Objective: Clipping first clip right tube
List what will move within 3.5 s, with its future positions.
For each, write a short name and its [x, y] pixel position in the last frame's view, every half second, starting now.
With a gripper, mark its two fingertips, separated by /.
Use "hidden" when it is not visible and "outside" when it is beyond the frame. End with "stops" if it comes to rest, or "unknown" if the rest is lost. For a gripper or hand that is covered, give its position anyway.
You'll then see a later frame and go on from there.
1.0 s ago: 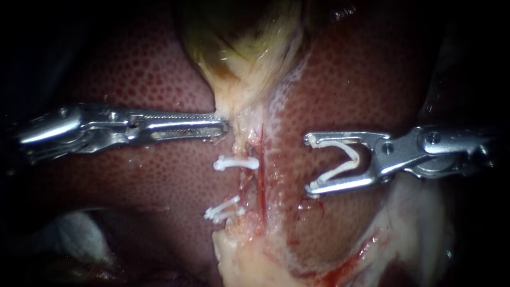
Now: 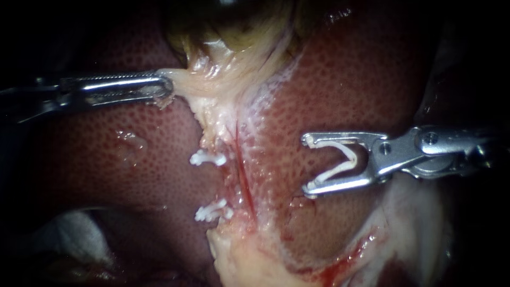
white surgical clip: [333, 163] [310, 175] [286, 187] [273, 191] [257, 199] [249, 211] [250, 209] [248, 203]
right gripper: [303, 139]/[304, 192] [283, 154]/[281, 202] [263, 169]/[259, 211] [252, 173]/[247, 214] [237, 182]/[232, 222] [229, 196]/[227, 233] [230, 201]/[227, 225] [227, 202]/[227, 213]

